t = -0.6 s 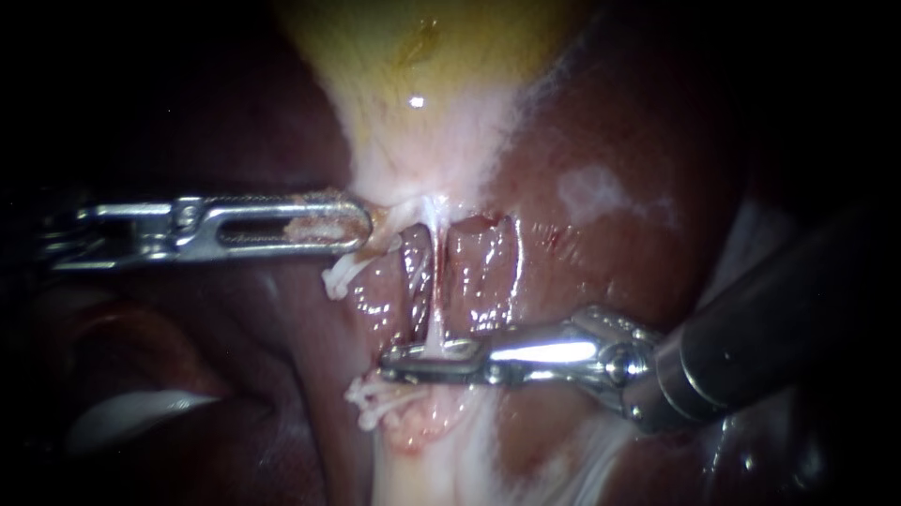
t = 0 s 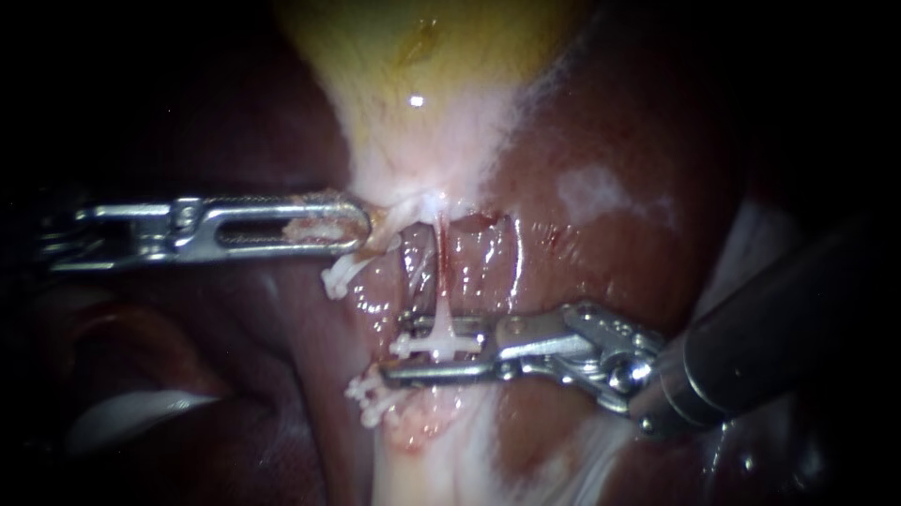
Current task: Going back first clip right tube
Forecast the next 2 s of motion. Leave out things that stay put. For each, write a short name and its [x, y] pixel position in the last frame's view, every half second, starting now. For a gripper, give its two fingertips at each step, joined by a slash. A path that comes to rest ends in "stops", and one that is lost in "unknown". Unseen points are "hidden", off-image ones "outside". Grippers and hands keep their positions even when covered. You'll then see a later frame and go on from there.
clipped duct stump: [370, 242] [370, 242] [376, 243] [390, 245] [398, 246]
left gripper: [369, 221]/[370, 229] [369, 221]/[370, 229] [379, 220]/[380, 228] [403, 218]/[406, 226] [418, 216]/[421, 225]
right gripper: [404, 322]/[383, 375] [463, 295]/[452, 361] [508, 271]/[505, 348] [534, 253]/[534, 335] [549, 242]/[550, 327]

